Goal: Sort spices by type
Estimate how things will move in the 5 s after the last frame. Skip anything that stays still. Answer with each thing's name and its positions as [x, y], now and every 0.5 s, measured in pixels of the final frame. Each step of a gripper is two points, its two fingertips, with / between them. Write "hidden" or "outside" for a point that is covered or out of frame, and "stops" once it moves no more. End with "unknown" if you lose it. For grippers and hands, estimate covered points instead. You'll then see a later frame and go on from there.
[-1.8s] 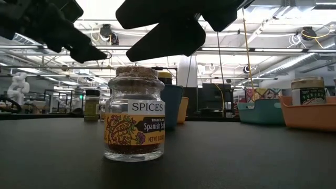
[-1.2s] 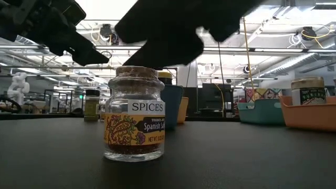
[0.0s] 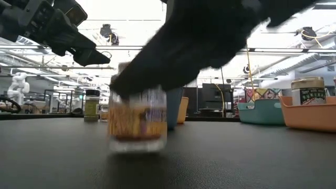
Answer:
glass saffron jar with cork lid: [138, 108] [180, 31] [223, 29] [249, 70] [250, 94] [251, 103] [252, 105] hidden hidden hidden hidden
right gripper: [113, 90]/[126, 90] [165, 13]/[189, 22] [215, 25]/[227, 24] [242, 68]/[252, 66] [244, 93]/[256, 90] [244, 105]/[257, 102] [244, 108]/[259, 105] [240, 97]/[254, 96] [232, 78]/[244, 81] [213, 14]/[215, 32] [216, 0]/[216, 10]

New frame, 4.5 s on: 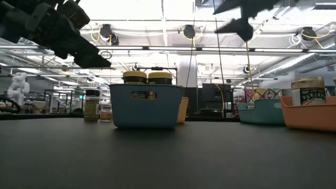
right gripper: [213, 14]/[215, 32] [216, 0]/[216, 10] outside outside outside outside outside outside outside outside outside

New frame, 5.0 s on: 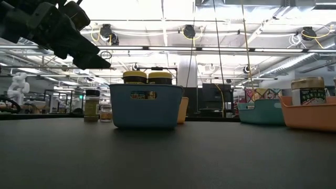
glass saffron jar with cork lid: hidden [268, 45] [224, 55] [237, 70] [254, 81] [259, 90] [263, 97] stops
right gripper: outside [264, 33]/[281, 43] [225, 55]/[233, 59] [236, 73]/[244, 73] [251, 86]/[261, 84] [256, 93]/[265, 92] [259, 99]/[269, 98] [258, 102]/[269, 100] [259, 104]/[271, 101] stops

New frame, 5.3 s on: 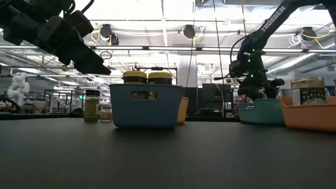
glass saffron jar with cork lid: [106, 112] [106, 112] [106, 112] [106, 112] [106, 112] [106, 112] [106, 112] [106, 112] [106, 111] [105, 104] [102, 84]
left gripper: [111, 72]/[111, 72] [111, 56]/[113, 66] [107, 48]/[107, 64] [107, 58]/[105, 64] [107, 80]/[106, 81] [107, 98]/[107, 97] [108, 107]/[108, 105] [107, 111]/[108, 109] [107, 110]/[108, 108] [106, 101]/[108, 99] [102, 79]/[108, 77]
right gripper: [256, 103]/[274, 101] [235, 86]/[247, 85] [203, 68]/[210, 68] [176, 49]/[183, 53] [180, 47]/[185, 52] [185, 47]/[188, 51] [192, 49]/[194, 52] [191, 50]/[193, 53] [190, 49]/[192, 52] [190, 49]/[192, 52] [190, 45]/[191, 50]

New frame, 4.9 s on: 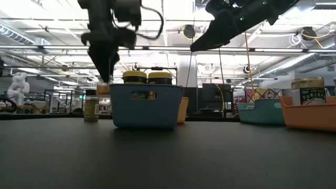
glass saffron jar with cork lid: [104, 87] [90, 72] [78, 85] [65, 97] [52, 110] [57, 111] stops
left gripper: [106, 82]/[111, 80] [89, 65]/[98, 64] [76, 78]/[90, 77] [62, 90]/[82, 90] [49, 103]/[74, 103] [55, 99]/[80, 103] [60, 73]/[88, 83] [66, 53]/[92, 58] [90, 12]/[98, 24] [87, 37]/[97, 39] [90, 40]/[96, 43]
right gripper: [190, 48]/[192, 52] [189, 30]/[188, 40] [193, 20]/[194, 28] [198, 10]/[199, 16] [202, 0]/[205, 4] [202, 0]/[205, 4] [202, 0]/[205, 4] [201, 0]/[204, 5] [163, 0]/[171, 0] [45, 33]/[59, 40] [47, 63]/[69, 68]

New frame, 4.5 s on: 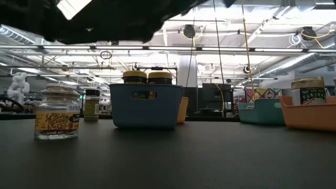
glass saffron jar with cork lid: [58, 112] [58, 112] [58, 112] [58, 112] [58, 112] [58, 112] [57, 112] [57, 112] [71, 105] [127, 93] [194, 81]
left gripper: [87, 37]/[97, 39] [90, 40]/[96, 43] [93, 43]/[94, 46] [93, 43]/[94, 46] [93, 42]/[94, 46] [91, 40]/[94, 46] [89, 37]/[94, 46] stops
right gripper: [45, 33]/[59, 40] [47, 63]/[69, 68] [50, 93]/[78, 94] [46, 91]/[77, 92] [35, 90]/[73, 91] [33, 96]/[73, 96] [34, 104]/[73, 101] [31, 101]/[63, 99] [48, 88]/[73, 88] [110, 79]/[130, 78] [183, 71]/[197, 69]

